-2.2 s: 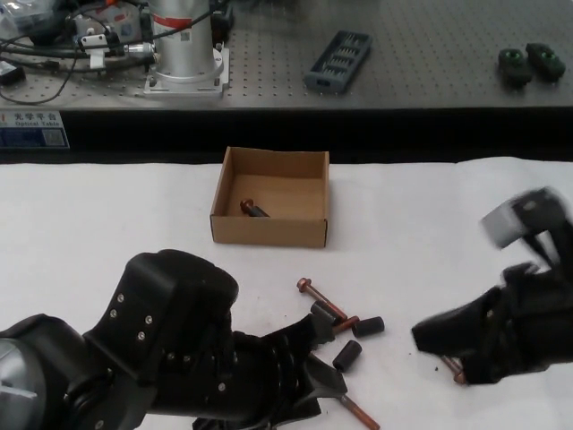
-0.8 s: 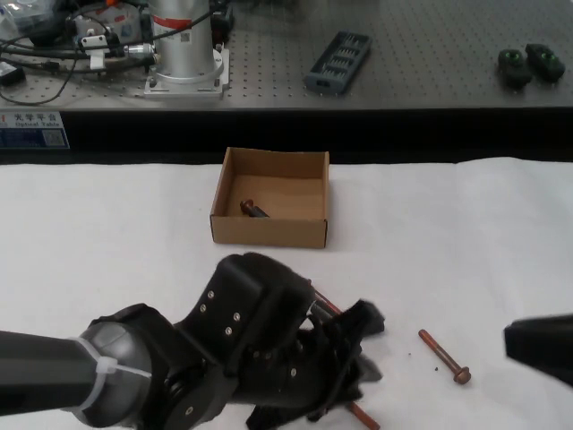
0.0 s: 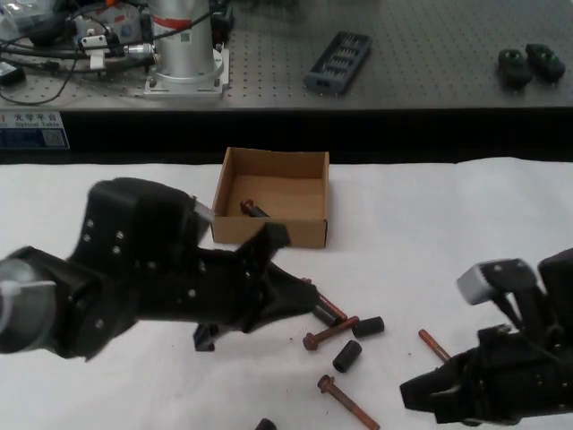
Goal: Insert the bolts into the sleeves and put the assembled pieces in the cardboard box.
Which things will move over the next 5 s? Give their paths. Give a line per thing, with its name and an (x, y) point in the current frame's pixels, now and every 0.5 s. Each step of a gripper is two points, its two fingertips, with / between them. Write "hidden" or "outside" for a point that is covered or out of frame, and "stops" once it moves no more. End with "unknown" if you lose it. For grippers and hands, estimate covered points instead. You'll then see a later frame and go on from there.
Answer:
copper flange bolt: (348, 403) (348, 403) (346, 404) (348, 403) (349, 402) (348, 402) (342, 405) (312, 418) stops
robot's left gripper: (309, 307)/(314, 301) (236, 295)/(240, 291) (213, 284)/(218, 280) (198, 284)/(203, 281) (190, 306)/(195, 303) (187, 305)/(193, 302) (183, 316)/(189, 314) (186, 317)/(192, 315) (193, 320)/(198, 316) (269, 339)/(274, 333) (317, 389)/(324, 377)
robot's right gripper: (406, 401)/(410, 400) (379, 386)/(383, 385) (355, 424)/(359, 422) (334, 423)/(338, 421) (349, 428)/(353, 425) (344, 394)/(348, 391) (361, 397)/(365, 395) outside (334, 419)/(338, 417) (440, 302)/(445, 301) (538, 246)/(545, 244)

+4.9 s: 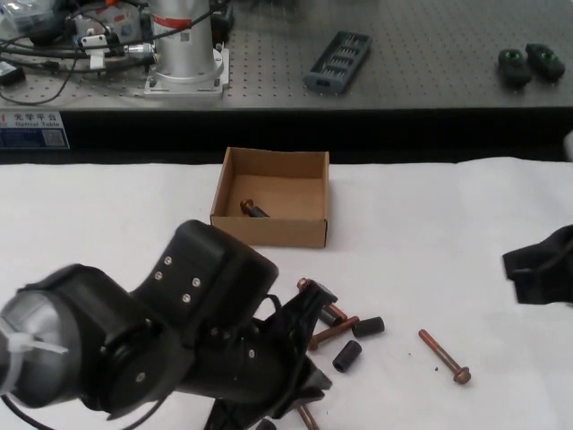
copper flange bolt: (312, 418) (312, 418) (312, 418) (312, 418) hidden hidden hidden hidden hidden (312, 404) (312, 404)
robot's left gripper: (319, 390)/(323, 383) (305, 405)/(324, 371) (293, 423)/(317, 392) (286, 422)/(310, 399) (289, 425)/(311, 405) (302, 428)/(324, 411) outside (295, 365)/(307, 360) (298, 280)/(307, 277) (311, 395)/(346, 378) (290, 427)/(321, 412)
robot's right gripper: (529, 252)/(535, 251) (542, 246)/(548, 244) (543, 245)/(550, 244) (545, 245)/(551, 244) (548, 243)/(554, 242) (551, 240)/(557, 239) (551, 240)/(558, 239) (506, 289)/(512, 288) (484, 313)/(490, 313) (498, 307)/(504, 307) (517, 297)/(523, 296)

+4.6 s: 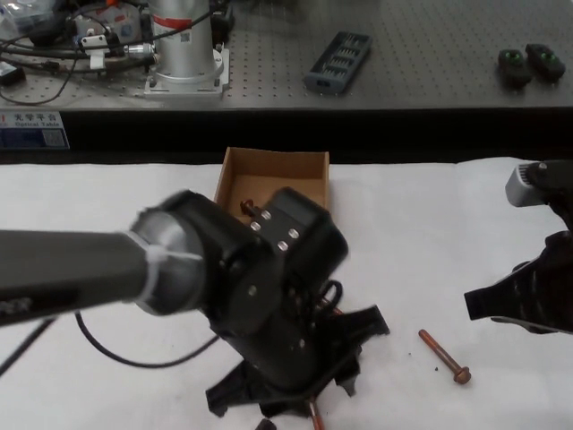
copper flange bolt: (312, 404) (312, 404) (312, 404) (305, 404) (311, 394) (263, 226) (188, 266) (149, 259) (119, 225) (110, 218) (106, 217)
robot's left gripper: (312, 405)/(347, 387) (290, 422)/(321, 408) (299, 413)/(330, 403) (294, 416)/(309, 413) (300, 415)/(308, 412) (283, 234)/(292, 234) (196, 226)/(207, 226) (139, 235)/(150, 236) (111, 212)/(122, 214) (110, 217)/(121, 219) (109, 218)/(120, 220)
robot's right gripper: (498, 307)/(504, 307) (526, 284)/(533, 284) (528, 283)/(534, 282) (528, 284)/(535, 283) (528, 283)/(534, 282) (486, 320)/(492, 320) (375, 341)/(393, 347) (331, 320)/(354, 332) (359, 327)/(383, 344) (351, 326)/(375, 345) (330, 362)/(349, 376)

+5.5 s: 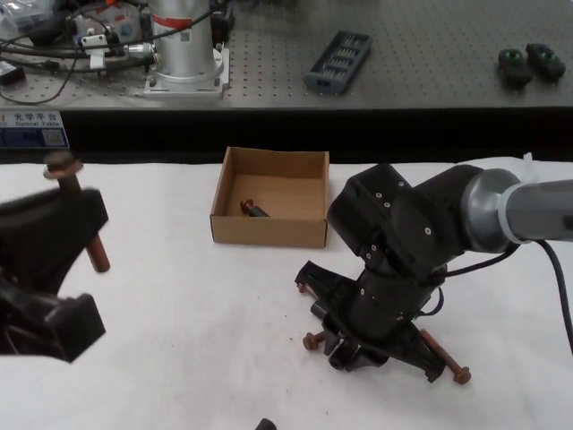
copper flange bolt: (79, 211) (82, 237) (85, 238) (219, 245) (293, 258) (308, 263) (325, 269) (322, 278) (314, 287) (317, 296) (321, 305)
black cylindrical sleeve: (343, 354) (345, 356) (368, 374) (392, 395) (376, 371) (358, 357) (345, 364) (335, 362) (332, 360) (330, 359) (327, 357)
robot's left gripper: (72, 199)/(84, 201) (77, 234)/(88, 237) (83, 238)/(95, 240) (231, 220)/(241, 222) (302, 266)/(310, 268) (311, 275)/(318, 277) (329, 263)/(336, 265) (329, 285)/(335, 287) (321, 302)/(326, 303) (327, 310)/(332, 312) (328, 311)/(333, 313)
robot's right gripper: (332, 347)/(350, 361) (338, 356)/(347, 362) (372, 377)/(381, 375) (403, 389)/(411, 385) (377, 385)/(385, 382) (358, 367)/(364, 363) (343, 382)/(348, 377) (333, 372)/(338, 366) (331, 374)/(335, 368) (331, 375)/(335, 368) (324, 364)/(328, 358)

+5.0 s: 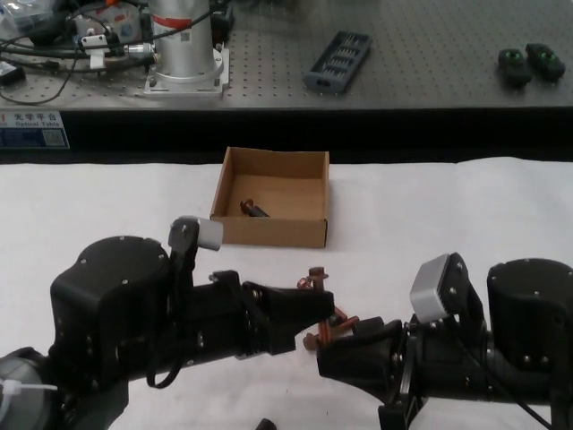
copper flange bolt: (321, 305) (312, 323) (318, 338) (316, 255) (301, 180) (291, 179) (282, 191) (275, 187) stops
black cylindrical sleeve: (327, 357) (321, 365) (323, 365) (318, 259) (300, 171) (290, 176) (290, 197) stops
robot's left gripper: (328, 311)/(333, 313) (319, 335)/(323, 337) (323, 347)/(330, 352) (269, 276)/(297, 292) (162, 229)/(188, 239) (124, 283)/(151, 293) (138, 301)/(165, 317) (197, 326)/(223, 344) (250, 324)/(276, 342) (267, 352)/(292, 369) (279, 359)/(304, 374)
robot's right gripper: (324, 364)/(328, 358) (320, 366)/(324, 360) (322, 364)/(326, 358) (314, 272)/(318, 267) (302, 158)/(307, 156) (286, 147)/(293, 147) (316, 174)/(336, 174) (362, 234)/(383, 233) (386, 284)/(406, 284) (407, 301)/(424, 300) (386, 351)/(402, 350)

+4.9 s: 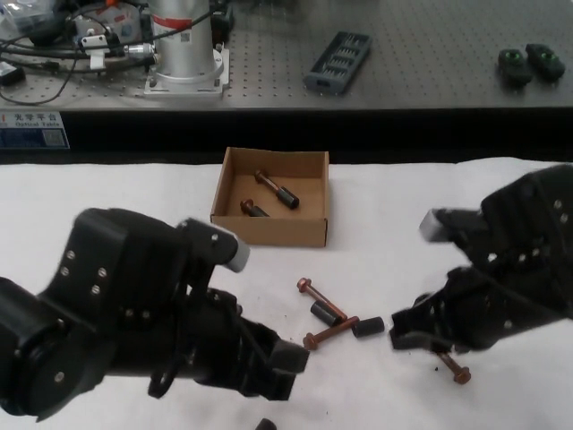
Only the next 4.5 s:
copper flange bolt: (446, 357) (446, 357) (446, 357) (446, 357) (442, 359) (423, 369) (403, 378) (379, 384) (354, 390) (329, 396)
robot's left gripper: (273, 344)/(299, 359) (280, 364)/(305, 378) (277, 374)/(302, 389) (285, 384)/(310, 395) (289, 374)/(314, 386) (288, 357)/(313, 369) (212, 230)/(238, 241) (172, 231)/(199, 239) (198, 252)/(219, 271) (278, 348)/(289, 377)
robot's right gripper: (394, 342)/(410, 341) (377, 358)/(393, 355) (382, 356)/(398, 354) (416, 357)/(434, 354) (439, 351)/(457, 346) (449, 369)/(462, 363) (441, 378)/(443, 376) (352, 371)/(353, 367) (347, 384)/(359, 353) (426, 272)/(444, 259)

